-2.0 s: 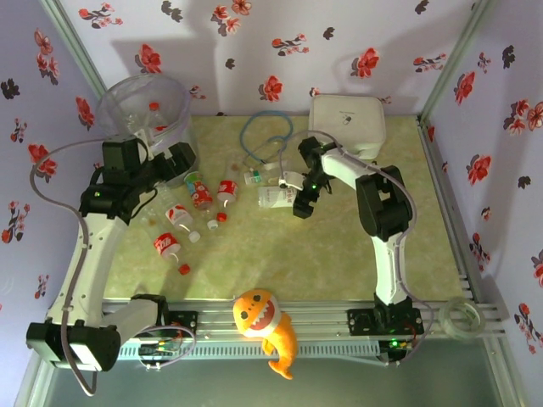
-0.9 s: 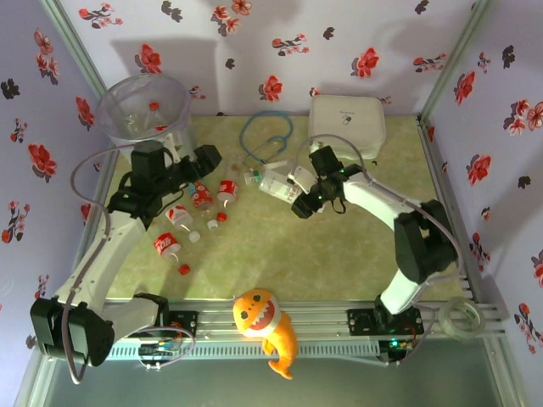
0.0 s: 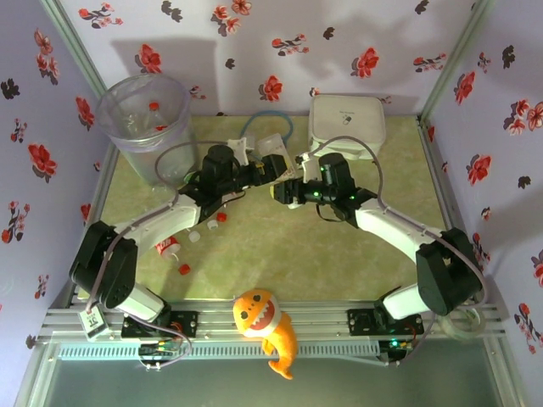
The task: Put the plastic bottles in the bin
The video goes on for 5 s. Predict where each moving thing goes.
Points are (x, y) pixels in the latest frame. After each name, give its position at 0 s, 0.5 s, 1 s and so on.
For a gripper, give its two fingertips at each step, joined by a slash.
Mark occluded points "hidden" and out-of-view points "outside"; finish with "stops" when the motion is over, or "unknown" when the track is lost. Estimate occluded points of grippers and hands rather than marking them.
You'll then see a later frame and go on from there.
clear bottle with white label: (281, 168) (277, 165) (262, 142) (177, 91) (135, 78) (148, 99) (156, 110) (166, 118) (173, 123) stops
robot's left gripper: (271, 169)/(288, 162) (277, 167)/(288, 161) (270, 154)/(281, 149) (176, 76)/(190, 69) (111, 88)/(124, 77) (143, 105)/(154, 95) (152, 114)/(164, 106) (155, 118)/(175, 104) (153, 114)/(177, 102) (132, 99)/(161, 87) (156, 157)/(182, 143)
robot's right gripper: (272, 189)/(284, 186) (267, 186)/(279, 183) (267, 192)/(286, 186) (290, 199)/(311, 192) (293, 203)/(315, 196) (295, 204)/(317, 197) (295, 205)/(318, 198) (295, 206)/(318, 199) (295, 207)/(318, 200) (295, 192)/(318, 179) (282, 175)/(291, 151)

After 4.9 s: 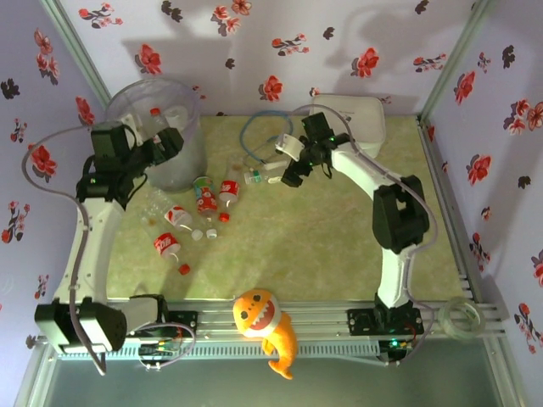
clear bottle with green neck band: (270, 173) (270, 173) (269, 174) (272, 177) (280, 168) (279, 162) (269, 161) (262, 148) (240, 137) (198, 130) (155, 122)
robot's left gripper: (151, 149)/(177, 135) (163, 167)/(187, 153) (163, 170)/(187, 155) (166, 170)/(189, 155) (204, 171)/(223, 157) (251, 172)/(270, 162) (263, 169)/(279, 160) (266, 167)/(277, 161) (222, 107)/(234, 101) (123, 79)/(138, 71) (116, 109)/(133, 103)
robot's right gripper: (284, 178)/(295, 154) (276, 176)/(281, 153) (275, 192)/(278, 173) (280, 194)/(283, 181) (284, 185)/(294, 174) (270, 183)/(283, 178) (263, 184)/(275, 178) (258, 183)/(273, 175) (271, 190)/(294, 176) (282, 199)/(306, 187) (287, 201)/(311, 190)

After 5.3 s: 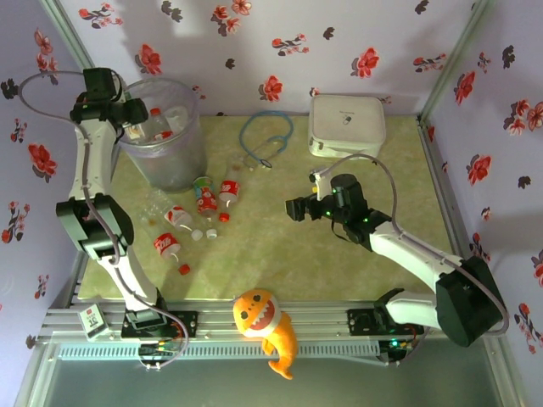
clear bottle with green neck band: (130, 118) (138, 121) (147, 125) (158, 129) stops
cola bottle with red cap: (230, 186) (230, 186) (230, 186) (230, 186) (230, 186) (230, 186) (231, 185) (232, 184) (207, 151) (175, 109) (143, 67)
robot's left gripper: (123, 118)/(139, 113) (127, 122)/(145, 117) (123, 117)/(152, 109) (129, 103)/(161, 95) (163, 161)/(189, 150) (208, 193)/(235, 187) (221, 185)/(246, 184) (223, 189)/(246, 189) (228, 193)/(243, 193) (220, 131)/(238, 130) (146, 90)/(164, 85)
robot's right gripper: (289, 201)/(313, 190) (292, 200)/(316, 190) (292, 200)/(316, 190) (273, 184)/(296, 180) (232, 192)/(254, 192) (268, 183)/(292, 189) (296, 186)/(321, 191) (307, 186)/(334, 192) stops

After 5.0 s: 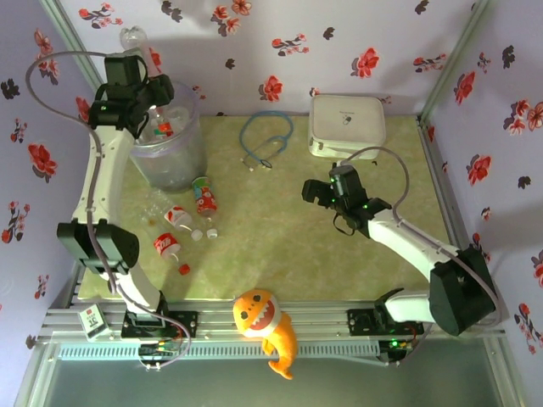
clear bottle with white label: (177, 125) (177, 125) (177, 125) (177, 125) (177, 125) (177, 126) (175, 129) (171, 135) (173, 133) (173, 132) hidden
clear bottle with green neck band: (159, 130) (159, 131) (159, 131) (159, 132) (159, 132) (158, 133) (154, 136) (147, 141) (148, 140) (148, 139) hidden
cola bottle with red cap: (143, 67) (147, 83) (150, 99) (154, 115) (155, 117) (157, 119) (157, 120) (155, 123) (160, 124) stops
translucent plastic bin: (159, 135) (159, 135) (159, 135) (159, 135) (159, 135) (158, 136) (155, 139) (151, 145) (153, 143) stops
robot's left gripper: (146, 90)/(164, 85) (156, 102)/(171, 96) (154, 113)/(181, 102) (134, 106)/(155, 100) (126, 112)/(148, 106) (139, 108)/(166, 100) (146, 118)/(163, 114) (145, 127)/(169, 121) (155, 124)/(183, 116) (144, 107)/(175, 100) (169, 171)/(204, 167)

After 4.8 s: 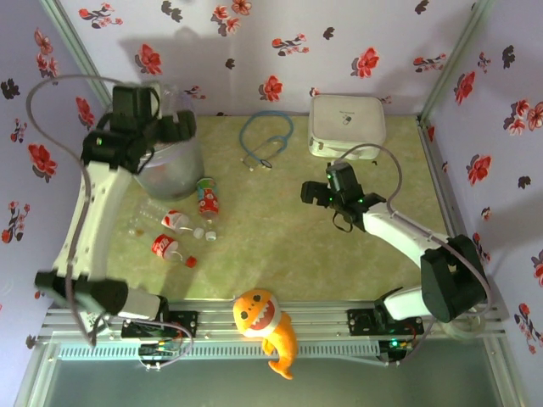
bottle with colourful red and green label: (208, 206) (208, 206) (209, 206) (212, 205) (218, 198) (214, 167) (138, 88) (129, 101) (135, 110) (139, 124) (140, 138)
robot's left gripper: (149, 124)/(186, 120) (189, 205)/(215, 201) (195, 212)/(222, 205) (201, 212)/(224, 207) (207, 213)/(223, 210) (219, 176)/(237, 175) (130, 99)/(152, 94) (123, 110)/(142, 107) (129, 115)/(147, 112) (122, 118)/(153, 113) (114, 115)/(149, 106)
robot's right gripper: (309, 189)/(337, 193) (318, 180)/(346, 184) (323, 184)/(351, 188) (323, 186)/(352, 190) (323, 186)/(352, 190) (323, 186)/(352, 190) (324, 185)/(353, 189) (330, 187)/(360, 191) stops

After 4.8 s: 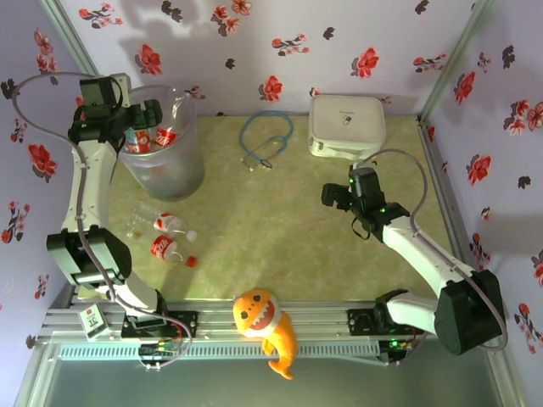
bottle with colourful red and green label: (138, 136) (143, 141) (144, 142) (144, 142) (144, 142) (144, 142) (144, 142) (144, 142) (144, 142) (144, 142) (146, 147)
cola bottle with red cap: (159, 242) (159, 242) (159, 242) (155, 242) (149, 242) (146, 243) (108, 195) (123, 108) (126, 72) (125, 76) (132, 96)
robot's left gripper: (120, 114)/(153, 109) (125, 180)/(156, 163) (148, 247)/(169, 220) (157, 269)/(171, 244) (157, 269)/(168, 247) (153, 267)/(163, 247) (118, 217)/(128, 199) (106, 113)/(127, 106) (107, 88)/(128, 90) (115, 96)/(133, 95) (125, 119)/(142, 117)

